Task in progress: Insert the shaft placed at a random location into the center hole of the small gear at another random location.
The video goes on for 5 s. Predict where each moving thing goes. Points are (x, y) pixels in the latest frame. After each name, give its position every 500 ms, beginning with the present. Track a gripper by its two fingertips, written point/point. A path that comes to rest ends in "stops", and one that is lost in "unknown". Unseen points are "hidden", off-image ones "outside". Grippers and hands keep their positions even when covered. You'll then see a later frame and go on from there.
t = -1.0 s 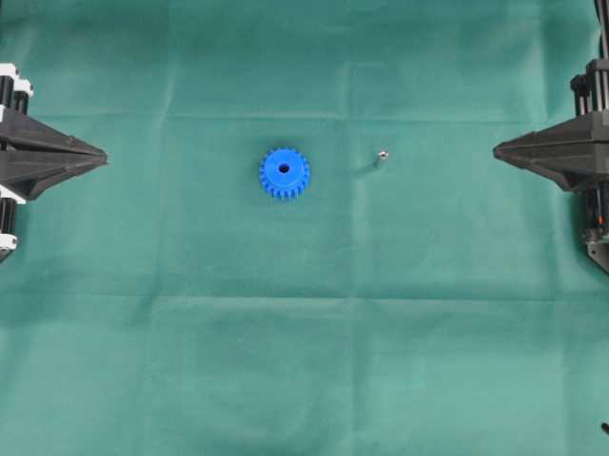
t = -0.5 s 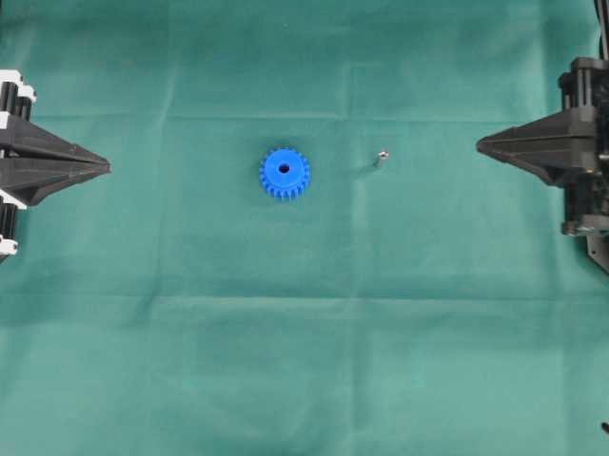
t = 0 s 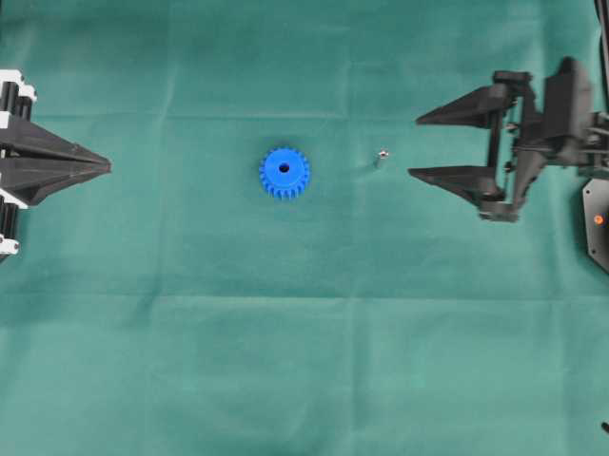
small metal shaft: (382, 159) (382, 159) (382, 159) (382, 158) (385, 145) (352, 141) (310, 140) (285, 141) (283, 147) stops
robot's right gripper: (406, 171)/(413, 115) (378, 169)/(390, 121) (370, 160)/(377, 131) (371, 155)/(372, 147) (375, 139)/(377, 131) (353, 139)/(355, 130) (288, 133)/(289, 124) (270, 140)/(271, 131) (271, 146)/(272, 137) (268, 153)/(269, 145) (267, 150)/(269, 141)

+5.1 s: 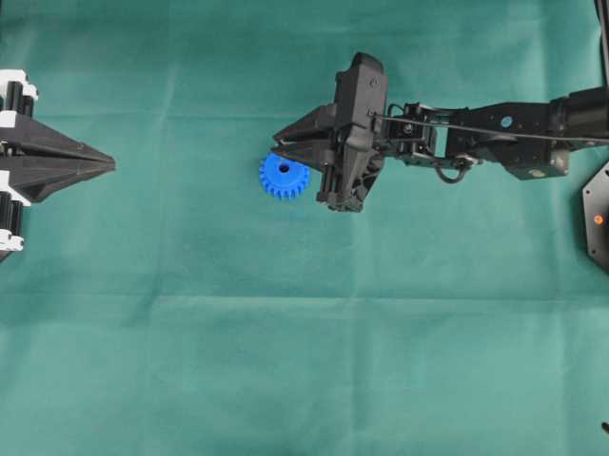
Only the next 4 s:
small metal shaft: (281, 150) (282, 157) (282, 159) (283, 163) (284, 167) stops
robot's right gripper: (267, 148)/(269, 139) (267, 156)/(268, 147) (268, 158)/(269, 150) (269, 162)/(270, 154) (270, 168)/(271, 160) (270, 168)/(271, 160) (266, 193)/(274, 142) (277, 174)/(284, 120) (329, 176)/(336, 122)

